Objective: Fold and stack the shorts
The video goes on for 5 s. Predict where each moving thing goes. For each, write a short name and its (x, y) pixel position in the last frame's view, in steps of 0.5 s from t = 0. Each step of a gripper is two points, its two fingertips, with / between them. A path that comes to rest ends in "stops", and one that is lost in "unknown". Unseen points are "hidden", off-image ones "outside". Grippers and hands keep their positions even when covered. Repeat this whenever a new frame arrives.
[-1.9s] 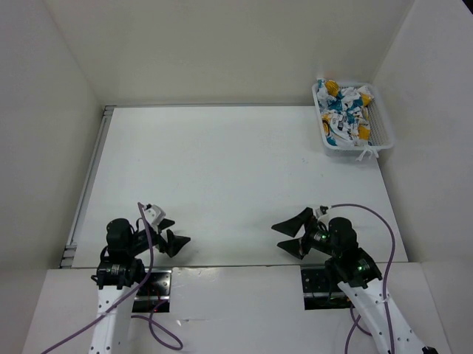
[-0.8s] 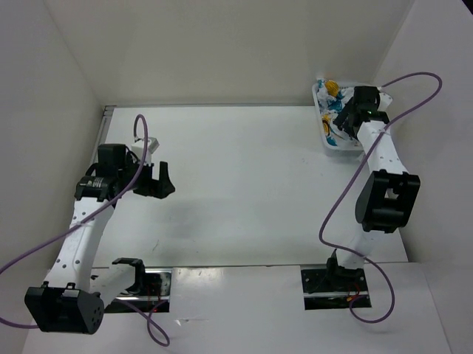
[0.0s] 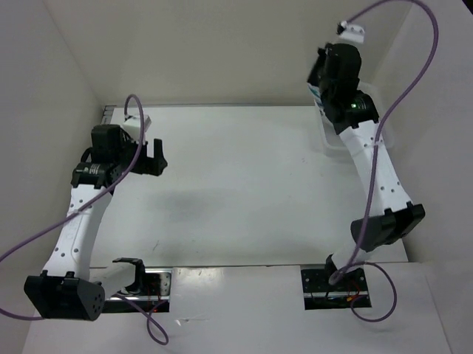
white, teal and yellow printed shorts: (335, 102) (268, 164) (247, 197) (245, 202) (240, 192) (232, 184) (229, 181) (229, 181) (229, 160) (222, 113) (204, 162)
robot's left gripper: (143, 157)/(167, 163) (129, 130)/(156, 135) (163, 192)/(184, 201) (176, 217)/(194, 227) (192, 207)/(192, 207) (168, 162)/(190, 170) (156, 219)/(177, 230) (164, 215)/(183, 227) (177, 197)/(177, 197) (125, 71)/(125, 71) (125, 163)/(125, 163)
robot's right gripper: (320, 64)/(320, 64) (299, 69)/(303, 71) (281, 139)/(303, 148) (288, 181)/(310, 190) (297, 191)/(297, 191) (279, 187)/(279, 187) (279, 186)/(279, 186) (280, 188)/(280, 188) (280, 169)/(280, 169) (289, 69)/(289, 69) (254, 202)/(254, 202)

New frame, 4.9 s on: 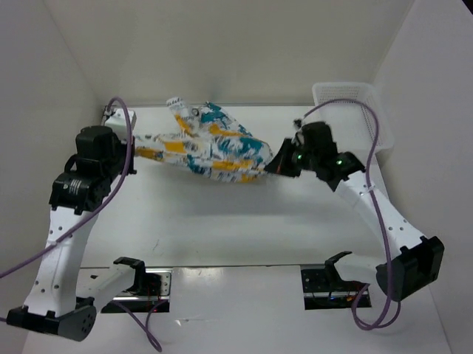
white, teal and yellow printed shorts: (208, 148) (188, 209) (199, 205) (202, 201) (201, 200) (195, 198) (201, 196) (209, 194) (216, 191) (220, 190) (220, 190)
robot's left gripper: (130, 154)/(130, 154) (141, 164)/(141, 164) (164, 162)/(164, 162) (145, 148)/(163, 152) (132, 182)/(151, 184) (141, 191)/(141, 191) (136, 174)/(152, 173) (161, 163)/(176, 163) (171, 142)/(171, 142) (163, 178)/(175, 179) (163, 208)/(177, 208)
robot's right gripper: (265, 169)/(265, 169) (258, 210)/(258, 210) (268, 196)/(275, 202) (274, 188)/(291, 201) (256, 214)/(274, 228) (255, 217)/(255, 217) (269, 204)/(270, 204) (271, 206)/(272, 206) (283, 204)/(283, 205) (283, 200)/(284, 200) (283, 198)/(284, 199)

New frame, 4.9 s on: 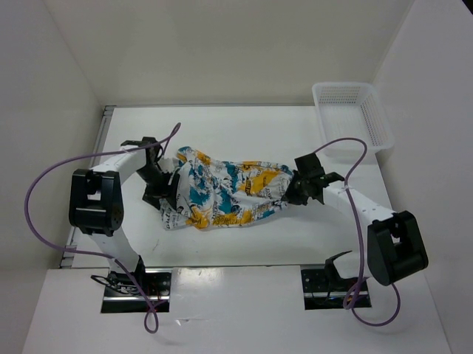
white, teal and yellow printed shorts: (220, 190) (220, 190) (219, 195) (219, 201) (218, 202) (217, 205) (231, 168) stops
robot's left gripper: (161, 209)/(176, 209) (172, 209)/(172, 209) (159, 220)/(159, 220) (151, 233)/(163, 236) (168, 195)/(181, 201) (164, 216)/(178, 221) (174, 169)/(188, 174) (160, 154)/(179, 159) (168, 206)/(181, 209) (172, 190)/(186, 193) (179, 187)/(183, 188)
robot's right gripper: (283, 199)/(284, 199) (284, 199)/(284, 199) (284, 199)/(285, 200) (285, 200)/(286, 200) (276, 196)/(293, 207) (282, 210)/(287, 214) (292, 177)/(292, 177) (291, 183)/(291, 183) stops

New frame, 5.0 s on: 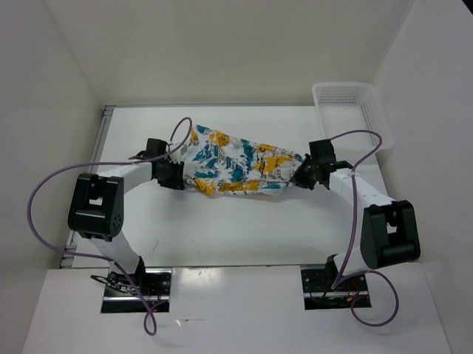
white, teal and yellow printed shorts: (231, 164) (230, 166) (229, 171) (232, 175) (224, 178) (208, 184) (202, 186) (202, 185) (202, 185) (202, 185) (202, 176)
robot's left gripper: (179, 187)/(183, 188) (170, 184)/(170, 184) (152, 210)/(164, 211) (176, 184)/(188, 188) (173, 190)/(187, 194) (174, 189)/(178, 189) (144, 185)/(157, 181) (178, 151)/(195, 156) (195, 169)/(209, 176) (197, 172)/(197, 172) (171, 148)/(171, 148)
robot's right gripper: (291, 181)/(291, 181) (291, 181)/(291, 181) (294, 186)/(294, 186) (300, 182)/(300, 182) (256, 147)/(256, 147) (183, 180)/(183, 180) (149, 204)/(165, 186) (222, 174)/(245, 171) (223, 207)/(245, 207) (223, 210)/(233, 210) (233, 203)/(233, 203)

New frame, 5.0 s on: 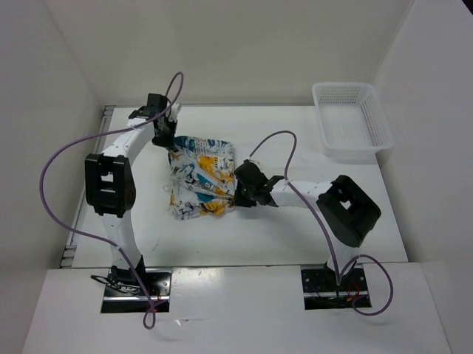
white, teal and yellow printed shorts: (202, 176) (202, 181) (202, 181) (202, 181) (202, 185) (196, 191) (195, 192) (195, 192) (199, 189) (218, 181) (225, 178)
robot's left gripper: (171, 148)/(171, 148) (161, 150)/(181, 154) (171, 169)/(189, 173) (183, 180)/(189, 181) (182, 185)/(182, 185) (166, 216)/(172, 217) (155, 167)/(176, 170) (169, 173)/(176, 174) (170, 173)/(171, 174) (187, 155)/(189, 155) (188, 150)/(205, 155)
robot's right gripper: (234, 204)/(234, 204) (230, 208)/(245, 207) (232, 141)/(247, 144) (225, 153)/(240, 156) (230, 158)/(230, 158) (224, 156)/(235, 159) (224, 159)/(242, 162) (221, 201)/(238, 203) (226, 213)/(229, 213) (245, 206)/(245, 206) (250, 196)/(271, 201)

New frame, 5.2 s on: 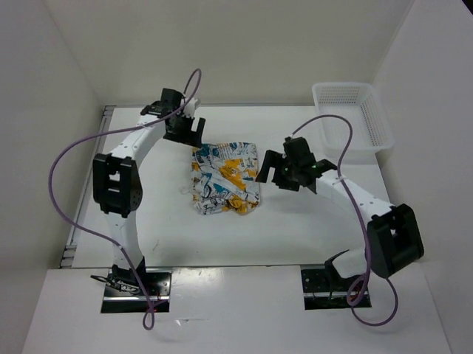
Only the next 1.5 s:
robot's left gripper: (181, 141)/(201, 147) (143, 150)/(166, 153) (128, 152)/(151, 152) (129, 152)/(153, 152)
robot's right gripper: (258, 180)/(279, 186) (281, 178)/(303, 186) stops

